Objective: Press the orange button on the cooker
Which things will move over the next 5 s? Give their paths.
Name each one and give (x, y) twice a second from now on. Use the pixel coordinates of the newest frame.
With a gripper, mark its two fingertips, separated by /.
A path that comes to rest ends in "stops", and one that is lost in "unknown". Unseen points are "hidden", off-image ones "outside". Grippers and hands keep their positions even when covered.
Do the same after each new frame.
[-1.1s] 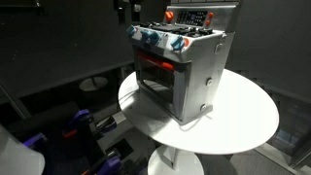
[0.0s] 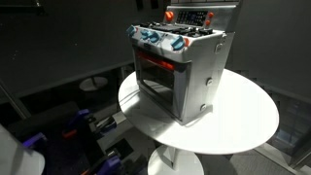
black robot gripper: (140, 10)/(155, 8) outside outside (204, 5)/(220, 2) (206, 13)/(221, 10) (208, 15)/(223, 12) (209, 16)/(224, 12) (210, 17)/(225, 13) (208, 17)/(223, 13) (199, 13)/(214, 9) (191, 8)/(207, 4)

